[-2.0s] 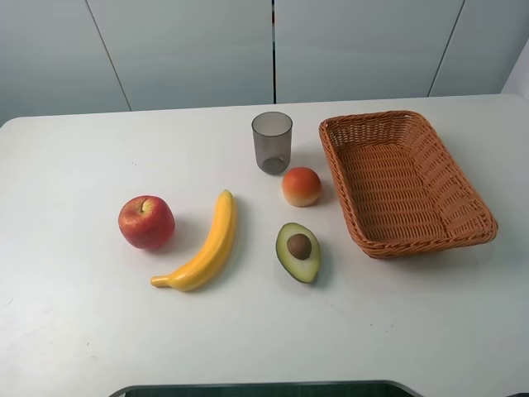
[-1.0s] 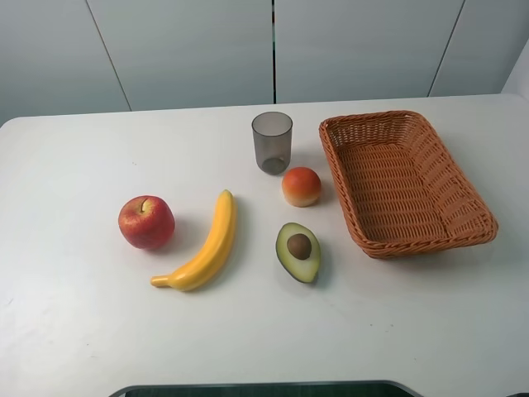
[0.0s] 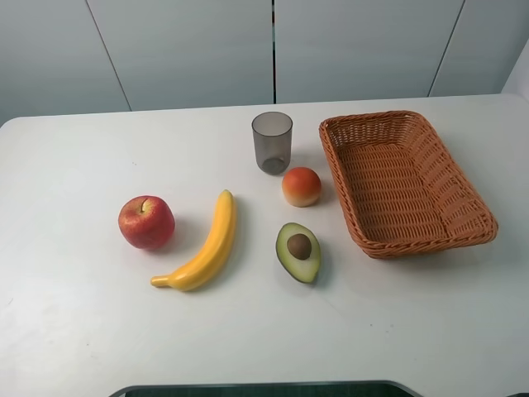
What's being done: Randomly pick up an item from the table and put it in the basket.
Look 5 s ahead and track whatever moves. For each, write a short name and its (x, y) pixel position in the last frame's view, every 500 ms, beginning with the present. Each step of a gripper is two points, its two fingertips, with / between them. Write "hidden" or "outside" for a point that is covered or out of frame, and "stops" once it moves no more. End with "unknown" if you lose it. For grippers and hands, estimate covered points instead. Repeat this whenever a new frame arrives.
black robot gripper: outside outside (331, 195)/(416, 192) (241, 192)/(323, 185) (199, 202)/(274, 192) (200, 218)/(267, 210) (200, 223)/(265, 219) (198, 231)/(259, 226) (205, 234)/(256, 230) (204, 240)/(251, 237) (215, 241)/(244, 240)

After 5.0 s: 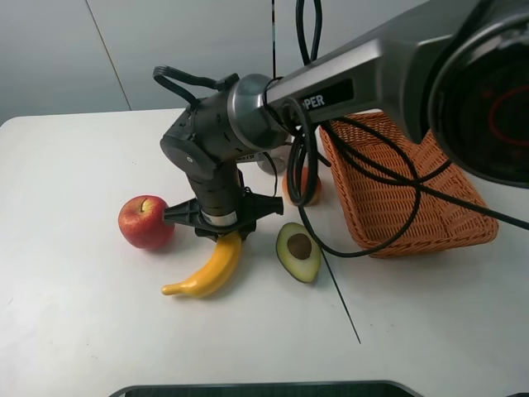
yellow banana: (220, 252) (215, 247) (211, 226) (248, 191) (331, 161) (399, 149) (409, 161) (408, 174) (404, 179) stops
black robot gripper: (215, 241)/(244, 240) (210, 236)/(239, 234) (204, 215)/(235, 211) (236, 182)/(268, 173) (313, 156)/(342, 145) (379, 145)/(406, 134) (390, 157)/(415, 146) (385, 169)/(418, 155) (384, 155)/(442, 131) (396, 124)/(467, 101) outside

